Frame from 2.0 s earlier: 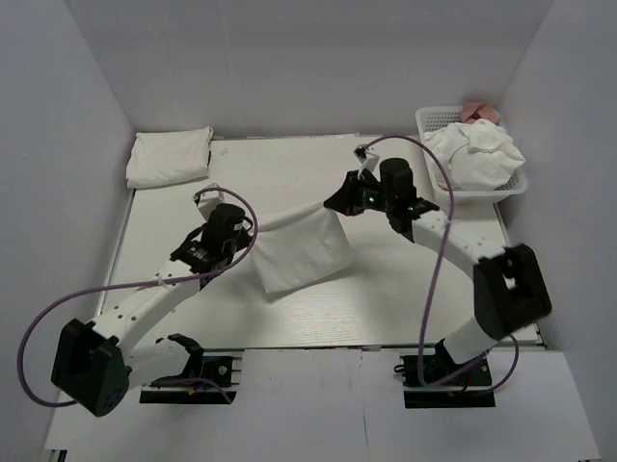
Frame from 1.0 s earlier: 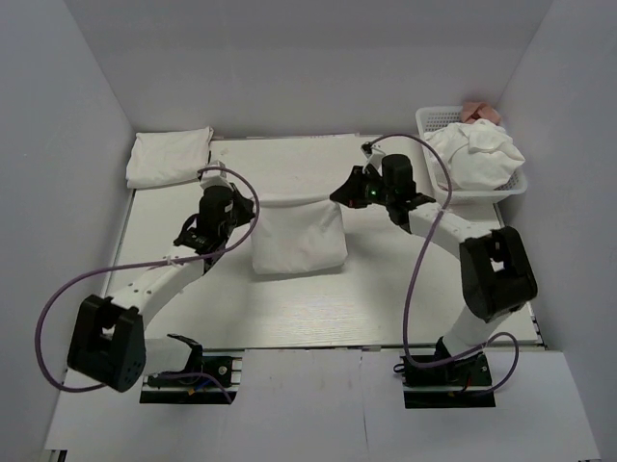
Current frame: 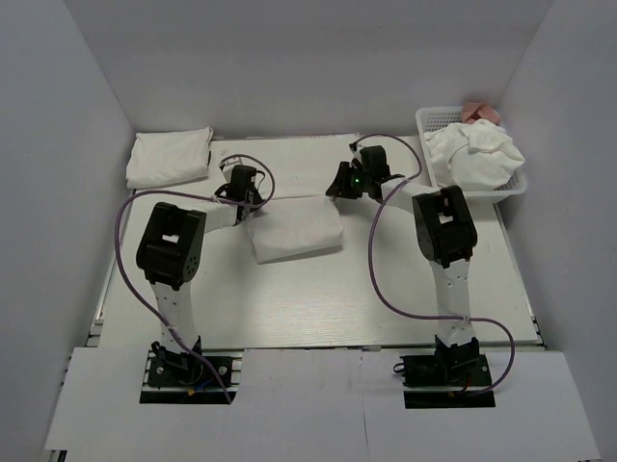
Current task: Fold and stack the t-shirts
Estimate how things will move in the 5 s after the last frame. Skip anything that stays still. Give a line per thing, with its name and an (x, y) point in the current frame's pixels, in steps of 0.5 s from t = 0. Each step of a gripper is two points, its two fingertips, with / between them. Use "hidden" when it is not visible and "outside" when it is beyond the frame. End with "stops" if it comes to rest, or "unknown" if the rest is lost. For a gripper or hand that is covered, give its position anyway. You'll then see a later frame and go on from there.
white t-shirt: (295, 227) (296, 224) (297, 225) (297, 227) (297, 229) (301, 226) (288, 210) (252, 184) (212, 154) (202, 143) (187, 136)
robot's left gripper: (255, 200)/(255, 200) (238, 184)/(264, 171) (267, 242)/(289, 232) (260, 246)/(283, 237) (247, 223)/(274, 219) (265, 225)/(274, 224) (270, 207)/(271, 207) (220, 155)/(221, 155) (182, 130)/(183, 130) (176, 111)/(176, 111) (164, 102)/(165, 102)
robot's right gripper: (328, 193)/(333, 193) (324, 177)/(346, 176) (308, 232)/(324, 235) (319, 234)/(337, 235) (333, 223)/(355, 217) (346, 226)/(370, 222) (358, 225)/(385, 222) (365, 223)/(392, 222) (370, 223)/(399, 223) (372, 222)/(401, 221) (374, 218)/(403, 218)

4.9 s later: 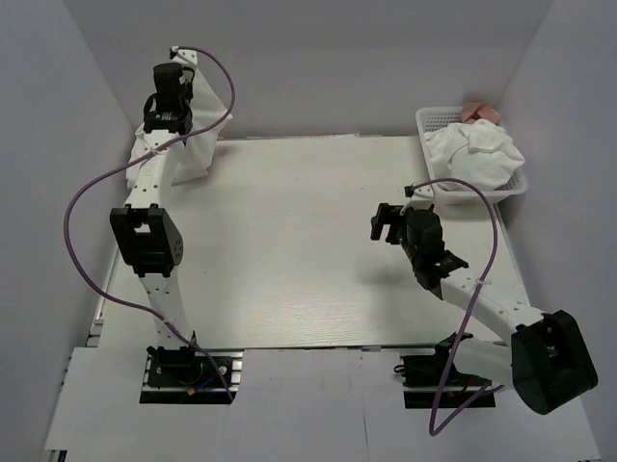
white t-shirt: (189, 134) (178, 145) (165, 154) stops
robot's left gripper: (167, 100)/(167, 100) (154, 119)/(155, 119) (132, 141)/(150, 140) (139, 133)/(169, 132) (182, 140)/(208, 147) (172, 149)/(197, 155) (179, 161)/(199, 165) (186, 154)/(186, 154) (185, 144)/(187, 144) (191, 152)/(211, 153) (177, 149)/(204, 145)

